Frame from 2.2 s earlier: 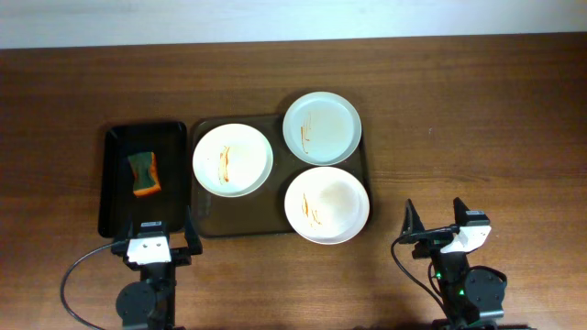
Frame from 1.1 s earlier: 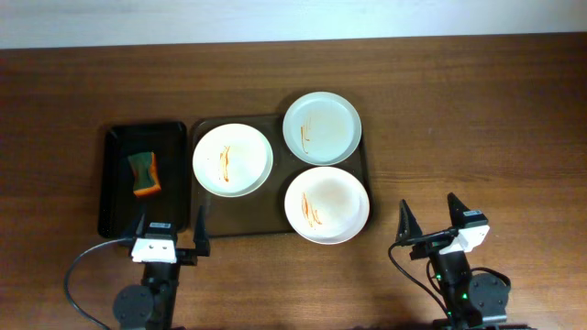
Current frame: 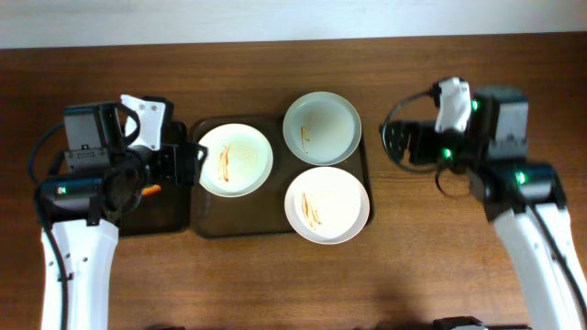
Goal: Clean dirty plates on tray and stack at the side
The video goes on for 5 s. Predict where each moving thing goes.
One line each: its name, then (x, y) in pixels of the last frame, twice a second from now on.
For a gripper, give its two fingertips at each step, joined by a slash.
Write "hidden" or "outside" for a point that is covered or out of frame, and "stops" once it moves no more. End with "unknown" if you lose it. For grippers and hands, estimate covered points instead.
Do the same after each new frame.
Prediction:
orange and green sponge: (144, 174) (144, 174) (144, 174) (144, 174) (144, 174) (144, 174) (144, 174) (144, 174) (145, 176) (152, 167) (189, 144)
robot's left gripper: (158, 154)/(206, 160) (167, 153)/(212, 153) (105, 142)/(155, 124) (106, 147)/(154, 129) (106, 153)/(154, 136) (113, 159)/(156, 144) (126, 171)/(145, 162) (134, 178)/(150, 170) (140, 177)/(148, 173) (150, 178)/(150, 178) (205, 139)/(205, 139)
robot's right gripper: (384, 133)/(426, 129) (337, 124)/(374, 116) (272, 138)/(291, 135) (267, 143)/(282, 140) (267, 154)/(278, 152) (268, 154)/(268, 154) (268, 154)/(268, 154) (268, 154)/(268, 154) (268, 154)/(268, 154) (268, 155)/(268, 155) (271, 159)/(271, 159)

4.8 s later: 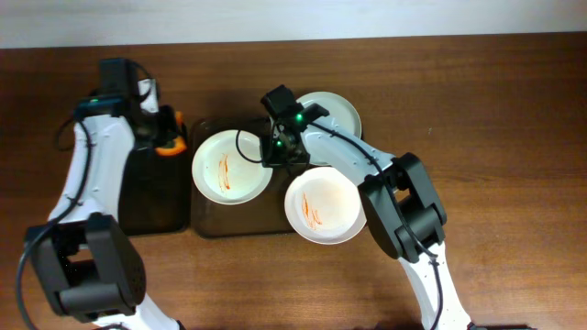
orange and green sponge: (171, 134) (217, 160) (242, 182) (234, 169) (226, 157) (233, 162) (243, 171) (243, 181) (237, 171) (224, 155) (223, 121)
cream white plate: (232, 167) (236, 168) (238, 173) (239, 163) (240, 153) (241, 162) (241, 175) (245, 171) (240, 157) stops
robot's left gripper: (172, 136)/(172, 136) (219, 159)/(219, 159) (246, 183)/(246, 183) (222, 176)/(222, 176) (226, 159)/(226, 159) (232, 134)/(232, 134) (243, 173)/(243, 173) (244, 184)/(244, 184) (234, 169)/(234, 169) (224, 159)/(224, 159) (224, 117)/(224, 117)

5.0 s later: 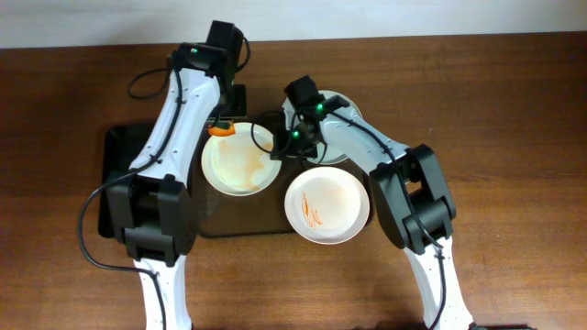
orange and green sponge: (223, 121) (211, 123) (204, 123) (199, 123) (199, 125) (199, 125) (198, 124) (198, 124) (198, 124) (197, 124) (207, 134)
cream white plate: (241, 159) (257, 165) (260, 159) (273, 147) (338, 125) (412, 135) (420, 156) (423, 164) stops
pinkish white plate: (327, 204) (327, 204) (327, 204) (327, 204) (327, 204) (327, 204) (327, 204) (314, 201) (293, 195) (272, 189) (259, 187)
robot's left gripper: (224, 117)/(224, 117) (212, 119)/(212, 119) (213, 121)/(213, 121) (200, 121)/(200, 121) stops
robot's right gripper: (270, 154)/(277, 155) (286, 161)/(286, 161) (294, 145)/(294, 145) (284, 141)/(284, 141) (369, 123)/(370, 123) (462, 161)/(462, 162) (443, 164)/(465, 177) (367, 196)/(384, 202) (362, 208)/(363, 208) (304, 179)/(305, 179) (294, 174)/(310, 173)

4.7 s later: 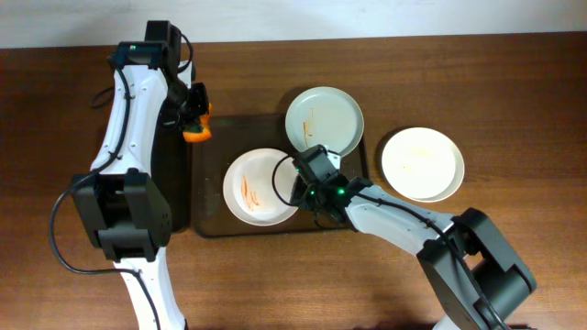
orange and green sponge: (197, 124) (214, 141) (230, 159) (236, 207) (234, 174) (242, 170) (235, 182) (228, 195) (225, 193) (235, 130) (232, 121)
pinkish white plate: (264, 187) (256, 187) (249, 186) (247, 196) (249, 168) (249, 172) (244, 181) (239, 189) (235, 194) (239, 189) (264, 180)
robot's left gripper: (199, 122)/(199, 122) (198, 122)/(198, 122) (232, 157)/(232, 157) (238, 209)/(238, 209) (231, 174)/(231, 174) (245, 166)/(245, 166) (233, 164)/(233, 164) (243, 203)/(243, 203) (213, 197)/(213, 197) (243, 119)/(243, 119) (231, 120)/(231, 120)
robot's right gripper: (299, 189)/(304, 190) (294, 184)/(300, 183) (286, 182)/(286, 182) (283, 183)/(283, 183) (284, 177)/(284, 177) (284, 178)/(284, 178) (280, 180)/(281, 180) (276, 186)/(276, 186) (273, 188)/(273, 188) (278, 183)/(278, 183) (291, 192)/(292, 192)

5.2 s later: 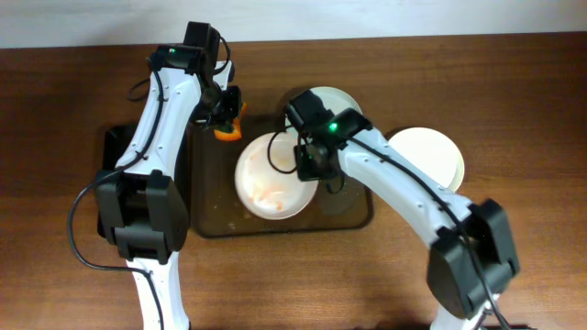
orange and green sponge: (229, 123) (229, 123) (229, 123) (229, 123) (229, 123) (229, 124) (228, 124) (228, 124) (232, 128) (250, 146) (263, 172)
pinkish white plate: (277, 176) (302, 158) (319, 171) (414, 157) (426, 161) stops
pale blue plate: (325, 124) (325, 124) (325, 124) (325, 124) (325, 124) (324, 124) (300, 155) (269, 184) (266, 165) (271, 162) (274, 166)
robot's left gripper: (231, 121)/(231, 121) (231, 121)/(231, 121) (231, 121)/(231, 121) (231, 122)/(231, 122) (231, 122)/(231, 122) (231, 123)/(231, 123) (231, 123)/(231, 123) (231, 122)/(231, 122) (231, 123)/(231, 123) (248, 150)/(248, 150) (271, 187)/(271, 187)
robot's right gripper: (317, 167)/(318, 167) (328, 153)/(329, 153) (345, 160)/(345, 160) (470, 155)/(470, 155) (403, 127)/(430, 138) (346, 144)/(357, 148) (295, 194)/(314, 194) (290, 162)/(304, 156) (294, 162)/(307, 165) (309, 158)/(309, 158) (311, 158)/(311, 158)

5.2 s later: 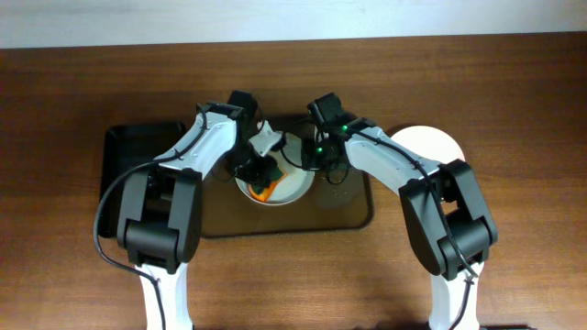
orange and green sponge: (267, 183) (245, 152) (280, 149) (251, 135) (230, 126) (226, 126) (226, 127) (210, 130) (154, 150) (144, 185) (143, 184)
pale blue plate: (274, 169) (271, 151) (269, 162) (268, 176) (285, 172) (318, 157) (335, 164) (407, 164) (424, 162) stops
robot's left gripper: (267, 185)/(267, 185) (243, 145)/(243, 145) (280, 147)/(280, 147) (238, 117)/(238, 117) (232, 120)/(232, 120) (228, 121)/(228, 121) (228, 123)/(228, 123) (224, 133)/(224, 133) (133, 149)/(133, 149) (117, 155)/(160, 139) (118, 109)/(169, 96)
robot's right gripper: (310, 158)/(310, 158) (306, 158)/(307, 158) (306, 161)/(306, 161) (291, 183)/(298, 184) (340, 167)/(340, 167) (348, 148)/(348, 148) (359, 169)/(359, 169) (465, 173)/(465, 173) (379, 141)/(404, 149) (359, 143)/(387, 146) (444, 70)/(504, 73)

